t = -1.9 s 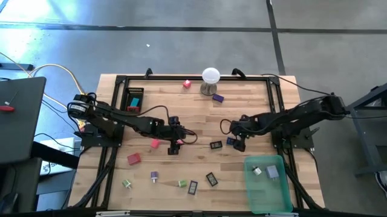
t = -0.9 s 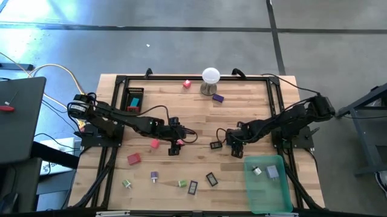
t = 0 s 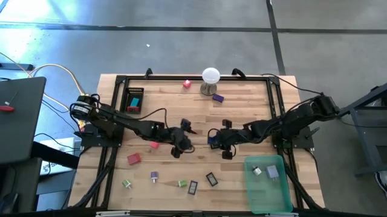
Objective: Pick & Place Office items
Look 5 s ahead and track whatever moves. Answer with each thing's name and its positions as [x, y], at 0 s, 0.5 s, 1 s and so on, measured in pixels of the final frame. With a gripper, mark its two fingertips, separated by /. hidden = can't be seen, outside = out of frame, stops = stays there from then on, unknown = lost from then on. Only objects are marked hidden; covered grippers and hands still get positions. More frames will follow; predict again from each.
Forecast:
dark blue eraser: [212, 140] [210, 144] [209, 147] [210, 147] [210, 148] [209, 142] [187, 121] [165, 110] hidden hidden hidden
robot's left gripper: [197, 134]/[193, 145] [208, 145]/[203, 152] [210, 143]/[206, 148] [209, 145]/[207, 147] [208, 146]/[207, 148] [205, 139]/[205, 142] [182, 116]/[182, 118] [163, 112]/[164, 113] [142, 106]/[142, 108] [134, 102]/[135, 104] [134, 97]/[136, 99]
robot's right gripper: [213, 144]/[213, 139] [210, 149]/[210, 143] [210, 150]/[210, 144] [210, 150]/[210, 144] [210, 153]/[209, 141] [210, 145]/[212, 129] [213, 144]/[215, 128] [214, 147]/[216, 131] stops

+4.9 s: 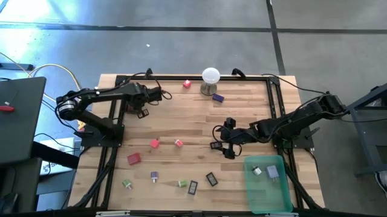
robot's left gripper: [134, 99]/[135, 101] [132, 95]/[134, 97] [129, 93]/[130, 95] [129, 93]/[130, 95] [128, 92]/[131, 95] [128, 92]/[131, 96] [135, 112]/[139, 116] [147, 126]/[151, 129] [149, 128]/[154, 131] [148, 129]/[156, 133] [149, 140]/[157, 145]

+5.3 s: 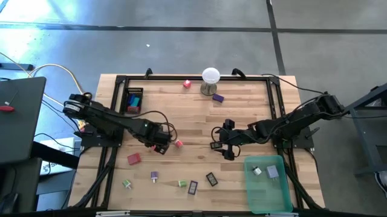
pink charger plug: [155, 143] [155, 143] [155, 143] [155, 143] hidden hidden hidden [202, 125] [206, 128] stops
robot's left gripper: [149, 142]/[158, 147] [149, 141]/[157, 146] [150, 141]/[158, 146] [151, 141]/[157, 145] [152, 141]/[156, 145] [158, 136]/[162, 140] [185, 125]/[187, 131] [204, 123]/[204, 130] [208, 125]/[208, 133] [208, 126]/[208, 133] [211, 123]/[211, 131]
robot's right gripper: [214, 149]/[215, 133] [214, 149]/[215, 134] [214, 150]/[215, 134] [214, 150]/[215, 134] [214, 150]/[215, 134] [213, 150]/[214, 133] [209, 149]/[209, 133] [206, 150]/[206, 133] [203, 150]/[203, 132] [200, 140]/[202, 122] [199, 139]/[202, 121]

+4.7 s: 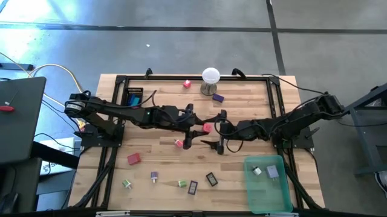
pink charger plug: [207, 128] [208, 127] [209, 127] [209, 127] [209, 128] [209, 128] [209, 131] [207, 139] [202, 146] stops
robot's left gripper: [209, 125]/[209, 133] [211, 122]/[211, 130] [212, 122]/[211, 130] [212, 122]/[211, 130] [211, 124]/[211, 132] [211, 124]/[211, 132] [211, 127]/[210, 135] [211, 127]/[209, 144] [203, 122]/[202, 138] [196, 123]/[197, 137] [198, 139]/[198, 153]
robot's right gripper: [200, 140]/[202, 122] [199, 138]/[202, 120] [200, 135]/[201, 122] [200, 135]/[201, 126] [200, 134]/[201, 127] [201, 134]/[201, 128] [201, 134]/[201, 128] [201, 133]/[201, 130] [203, 134]/[203, 131] [207, 140]/[208, 130] [208, 139]/[210, 129]

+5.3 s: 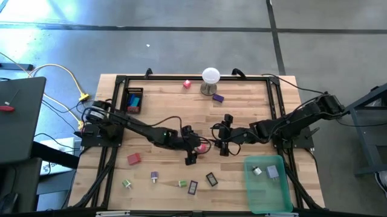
pink charger plug: [202, 148] [202, 148] [202, 148] [201, 148] [198, 145] [195, 134] [197, 134] [199, 138] stops
robot's left gripper: [199, 139]/[201, 152] [199, 139]/[203, 151] [199, 138]/[203, 150] [199, 141]/[202, 150] [197, 142]/[198, 148] [196, 129]/[198, 135] [198, 130]/[199, 137] [201, 135]/[201, 142] stops
robot's right gripper: [208, 139]/[210, 129] [209, 140]/[211, 130] [210, 141]/[212, 131] [210, 142]/[212, 132] [211, 143]/[212, 134] [209, 145]/[210, 135] [203, 140]/[204, 130] [202, 146]/[201, 134] [200, 142]/[200, 131] [200, 140]/[200, 130] [200, 141]/[200, 134]

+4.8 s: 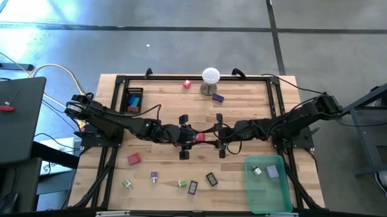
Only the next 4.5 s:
pink charger plug: [200, 137] [200, 137] [201, 139] [208, 137] [226, 151] [247, 170] [259, 181] hidden hidden hidden
robot's left gripper: [202, 133]/[203, 140] [202, 132]/[203, 139] [201, 134]/[202, 142] [198, 133]/[200, 141] [194, 130]/[196, 142] [193, 130]/[195, 143] [193, 128]/[195, 141] [193, 128]/[195, 140] [192, 128]/[195, 141] [188, 128]/[190, 141]
robot's right gripper: [200, 140]/[200, 134] [200, 141]/[200, 135] [201, 140]/[201, 134] [207, 138]/[208, 132] [232, 162]/[232, 156] [257, 180]/[258, 175] [261, 184]/[264, 181] [258, 187]/[262, 182] [261, 186]/[266, 181] [254, 173]/[257, 167]

